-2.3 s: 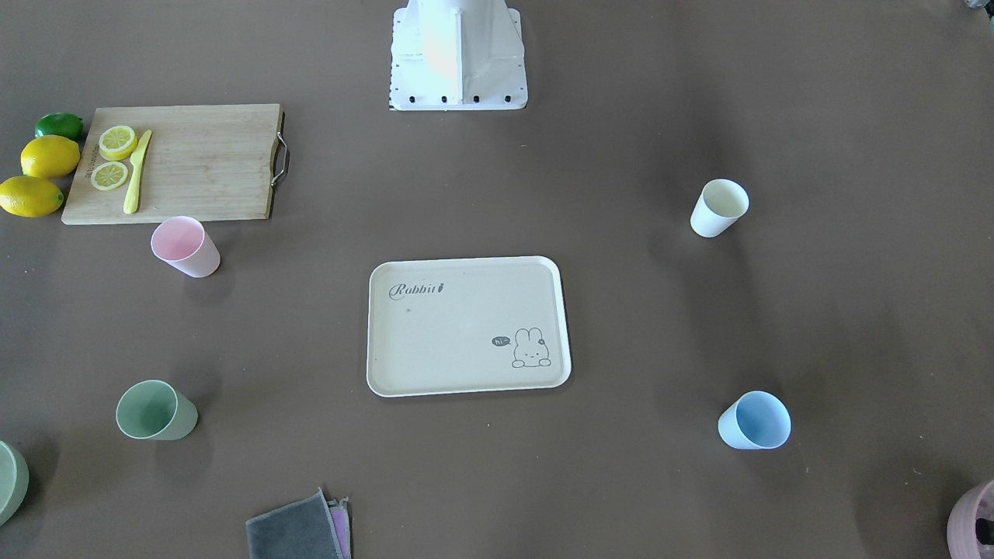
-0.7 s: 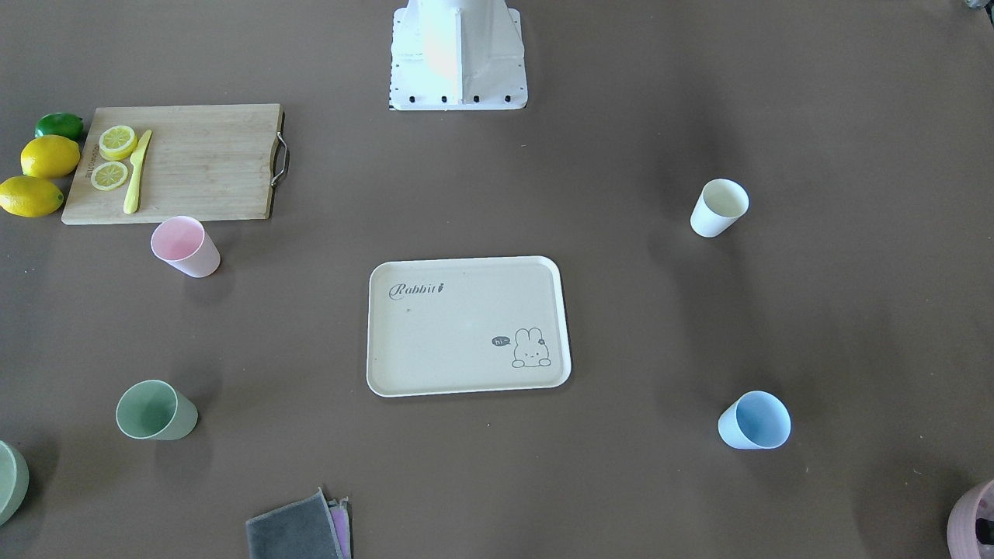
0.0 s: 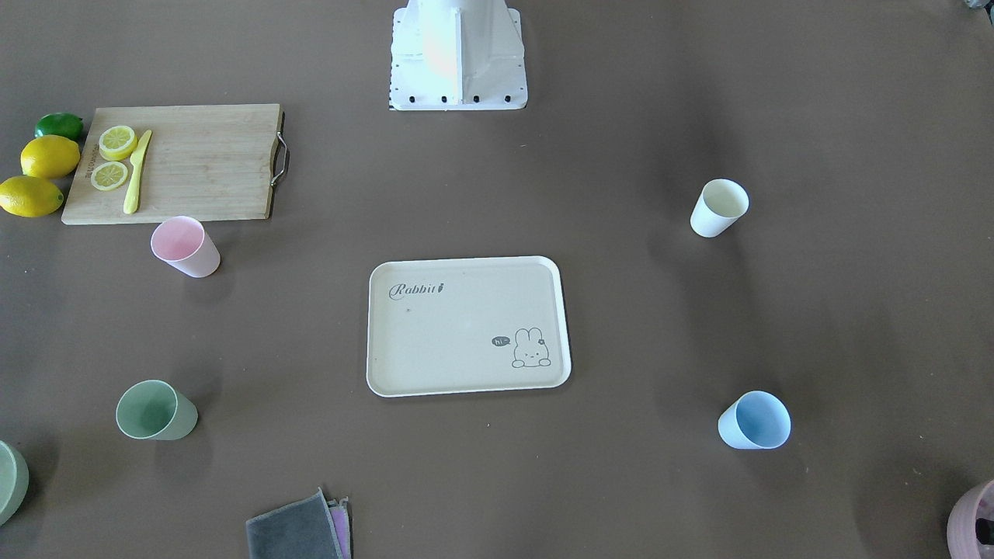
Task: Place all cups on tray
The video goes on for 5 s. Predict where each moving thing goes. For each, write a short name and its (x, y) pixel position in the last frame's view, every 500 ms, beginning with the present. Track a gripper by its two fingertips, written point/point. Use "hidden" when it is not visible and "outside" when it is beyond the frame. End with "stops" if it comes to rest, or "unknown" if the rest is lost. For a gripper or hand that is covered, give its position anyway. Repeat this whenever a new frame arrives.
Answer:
pink cup: (186, 247) (186, 247) (186, 247) (186, 247) (186, 247) (193, 247) (232, 245) (271, 243) (324, 251) (375, 263) (384, 268)
robot's left gripper: outside outside outside outside outside/(992, 175) outside/(990, 176) outside/(971, 185) (944, 187)/(895, 187) (841, 196)/(794, 195) (777, 202)/(734, 199) (755, 208)/(727, 206)
robot's right gripper: outside (10, 232)/outside (99, 212)/(47, 241) (149, 216)/(99, 239) (168, 233)/(122, 251) (170, 247)/(138, 259) (169, 240)/(167, 241) (219, 243)/(217, 244) (317, 257)/(316, 258) (356, 269)/(355, 270) (366, 274)/(365, 274)

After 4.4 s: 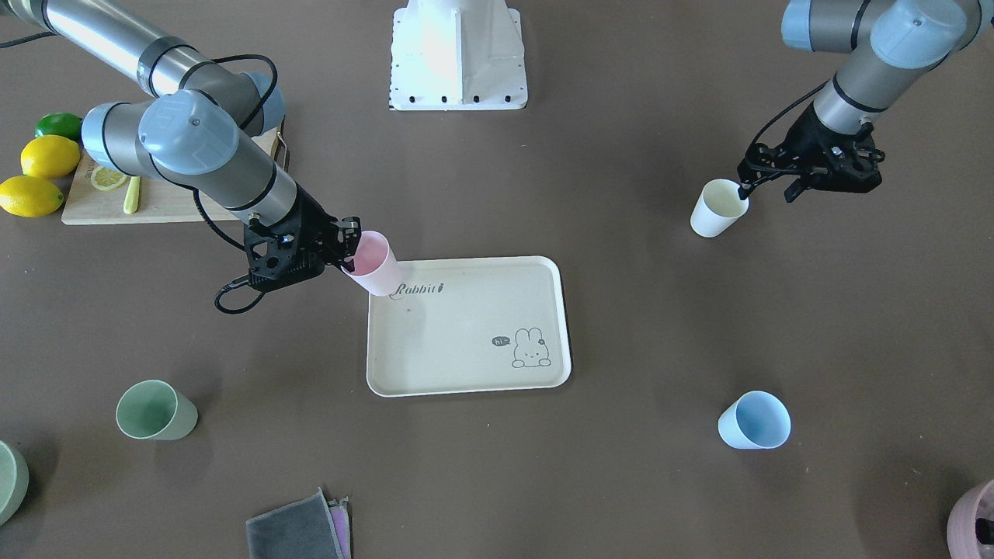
pink cup: (373, 262) (382, 267) (392, 272) (396, 275) stops
cream cup: (719, 206) (711, 206) (703, 206) (648, 231) (577, 263) (535, 283) (526, 288) (519, 292) stops
green cup: (155, 410) (155, 410) (155, 410) (155, 410) (155, 410) (155, 410) (155, 410) (155, 410) (158, 409) (195, 403) (232, 396)
robot's left gripper: (785, 201)/(741, 198) (760, 207)/(726, 205) (729, 207)/(727, 207) (667, 227)/(665, 227) (591, 264)/(589, 264) (540, 283)/(538, 283) (546, 283)/(511, 289) (554, 279)/(499, 287) (567, 278)/(512, 286) (707, 307)/(644, 306) (807, 361)/(744, 361)
robot's right gripper: (350, 268)/(348, 268) (366, 273)/(364, 273) (368, 276)/(367, 277) (389, 274)/(357, 283) (312, 293)/(253, 308) (200, 330)/(137, 342) (149, 371)/(87, 376) (140, 401)/(87, 403) (149, 401)/(104, 402) (140, 398)/(135, 399) (192, 395)/(190, 395)

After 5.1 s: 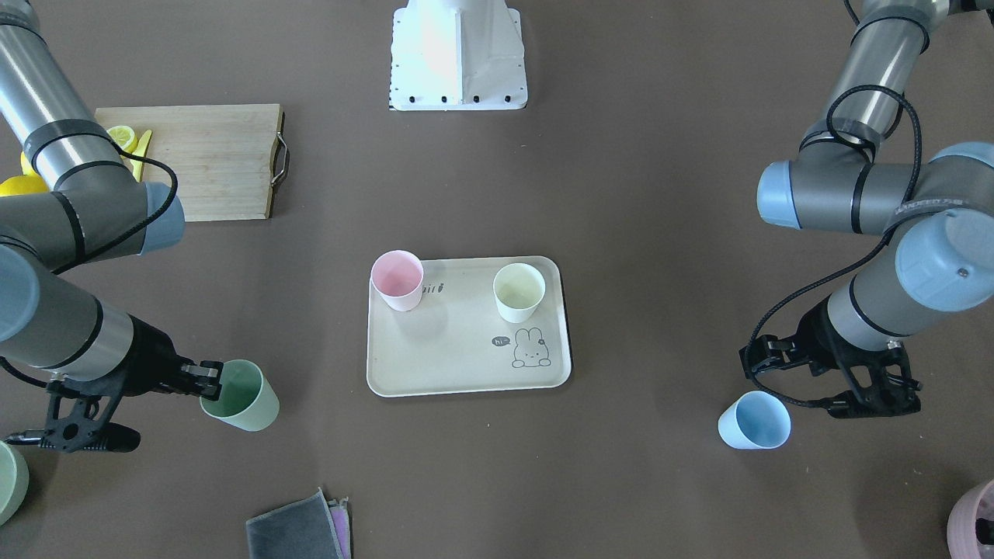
green cup: (239, 394) (330, 359) (396, 334) (405, 335) stops
blue cup: (755, 421) (755, 421) (754, 421) (752, 421) (707, 406) (632, 381) (558, 356) (520, 344) stops
robot's left gripper: (809, 370)/(747, 372) (814, 398)/(755, 402) (822, 420)/(765, 425) (800, 425)/(759, 429) (747, 422)/(745, 422) (600, 394)/(598, 395) (529, 355)/(528, 355) (559, 342)/(532, 346) (693, 331)/(631, 333) (952, 303)/(878, 294) outside
robot's right gripper: (215, 393)/(213, 393) (326, 356)/(324, 356) (377, 331)/(375, 332) (397, 334)/(363, 337) (365, 349)/(303, 353) (282, 363)/(218, 368) (222, 359)/(157, 368) (217, 357)/(153, 367) (173, 362)/(107, 372) outside outside

